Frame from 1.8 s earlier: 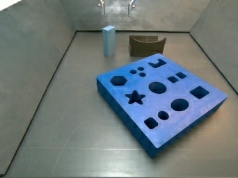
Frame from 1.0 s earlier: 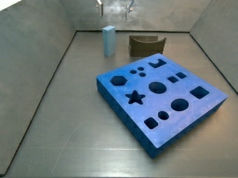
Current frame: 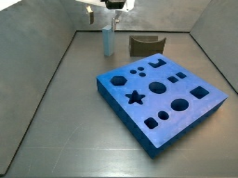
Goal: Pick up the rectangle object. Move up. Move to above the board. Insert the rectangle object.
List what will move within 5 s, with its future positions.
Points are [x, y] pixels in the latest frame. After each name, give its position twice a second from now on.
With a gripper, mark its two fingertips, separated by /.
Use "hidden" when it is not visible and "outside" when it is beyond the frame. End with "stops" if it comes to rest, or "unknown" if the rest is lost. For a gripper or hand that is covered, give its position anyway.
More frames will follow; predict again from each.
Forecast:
gripper: [114, 30]/[94, 25] [114, 31]/[94, 26] [117, 32]/[97, 27] [117, 33]/[97, 28] [116, 40]/[97, 34] [110, 41]/[102, 39] stops

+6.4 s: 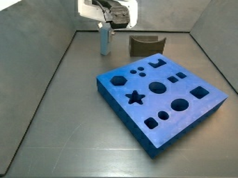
light blue rectangular block: [106, 40] [102, 30] [97, 18] [92, 7] [89, 1] [94, 4] [106, 16] [117, 26] [118, 26] [122, 29] [129, 32]
gripper: [112, 42]/[103, 39] [108, 34]/[99, 32] [104, 19]/[94, 17] outside outside outside [121, 16]/[103, 15] [131, 26]/[111, 25] [130, 28]/[112, 25] [129, 31]/[111, 27] [143, 35]/[123, 32]

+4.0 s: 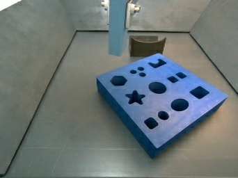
light blue rectangular block: [118, 26] [122, 29] [129, 32] [142, 32] [155, 32] [169, 57] [186, 61] [200, 61] [210, 63] [220, 60] [225, 60]
gripper: [130, 28]/[112, 25] [129, 31]/[111, 27] [143, 35]/[123, 32] [156, 33]/[136, 30] [169, 30]/[151, 27] [181, 63]/[163, 58] [202, 60]/[182, 56] [211, 65]/[191, 60] [219, 70]/[199, 64] [236, 60]/[214, 54] outside/[217, 62]

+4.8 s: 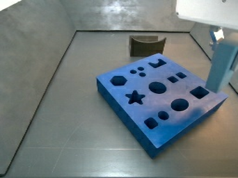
light blue rectangular block: [224, 63] [226, 55] [219, 65] [206, 65] [203, 74] [204, 79] [203, 80] [202, 82] [203, 85] [206, 88] [207, 89]
blue board with shaped holes: [160, 97] [160, 97] [160, 97] [160, 97] [160, 97] [160, 98] [159, 99] [158, 101] [159, 103] [161, 105] [162, 106]
gripper: [237, 68]/[215, 61] outside/[218, 54] [231, 71]/[212, 65] [217, 70]/[200, 64] [215, 80]/[198, 72] [218, 80]/[201, 73] [217, 80]/[200, 72] [210, 85]/[194, 78] [217, 94]/[200, 85] [218, 96]/[201, 86] [220, 96]/[203, 86]

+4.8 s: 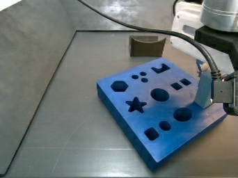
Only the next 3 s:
light blue rectangular block: [207, 89] [208, 89] [207, 87] [208, 87] [209, 88] [209, 90] [208, 95]
gripper: [219, 96]/[202, 86] [220, 96]/[203, 86] [218, 94]/[202, 85] [218, 96]/[202, 86] [219, 97]/[203, 87] [219, 97]/[203, 87] [216, 103]/[201, 94]

